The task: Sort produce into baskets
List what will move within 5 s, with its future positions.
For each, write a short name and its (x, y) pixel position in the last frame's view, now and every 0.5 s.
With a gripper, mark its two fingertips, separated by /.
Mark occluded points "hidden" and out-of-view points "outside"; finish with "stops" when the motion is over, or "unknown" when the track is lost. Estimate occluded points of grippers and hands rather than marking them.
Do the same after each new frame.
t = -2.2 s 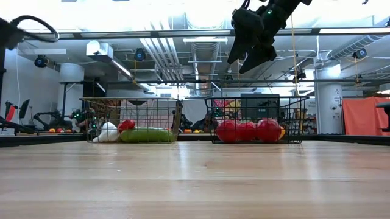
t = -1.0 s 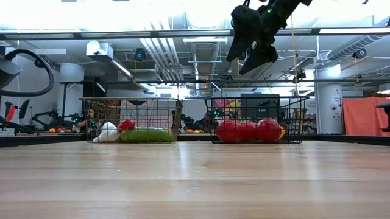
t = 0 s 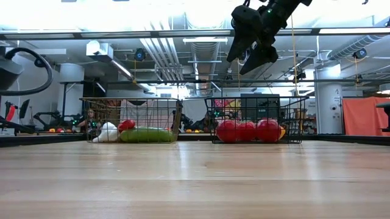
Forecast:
robot's left gripper: outside outside outside (98, 21)/(98, 20) outside outside outside outside outside outside outside
robot's right gripper: (229, 61)/(241, 73) (229, 61)/(241, 73) (229, 61)/(241, 73) (203, 30)/(208, 47) outside outside outside/(238, 10) outside outside outside outside

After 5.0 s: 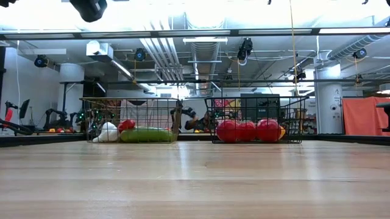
red-orange apple: hidden hidden hidden hidden hidden hidden hidden (174, 32) (208, 53) (242, 75) (258, 91)
robot's left gripper: outside outside outside outside outside outside (123, 7)/outside (112, 44)/(110, 27) (105, 50)/(103, 37) (104, 47)/(102, 33) (105, 49)/(104, 35)
robot's right gripper: outside outside outside outside outside outside (162, 1)/outside (168, 25)/(178, 28) (191, 53)/(198, 55) (234, 75)/(237, 75) (266, 96)/(267, 95)

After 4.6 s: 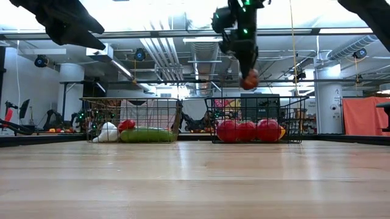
red-orange apple: (249, 80) (260, 94) (272, 109) (280, 128) (275, 129) stops
glossy red apple: (268, 130) (268, 130) (269, 130) (266, 130) (260, 130) stops
robot's left gripper: (104, 47)/(102, 33) (105, 50)/(105, 38) (107, 55)/(107, 45) (109, 55)/(110, 44) (139, 27)/(146, 17) (134, 26)/(137, 14) (104, 35)/(104, 22) (99, 48)/(99, 35) (100, 57)/(100, 46) (99, 50)/(100, 39) (99, 51)/(100, 39)
robot's right gripper: (244, 78)/(247, 78) (268, 101)/(268, 101) (271, 108)/(270, 106) (238, 86)/(244, 91) (193, 21)/(190, 33) (225, 10)/(219, 24) (243, 8)/(236, 22) (274, 9)/(264, 24) (303, 14)/(289, 30) (300, 23)/(288, 38) (299, 27)/(286, 42)

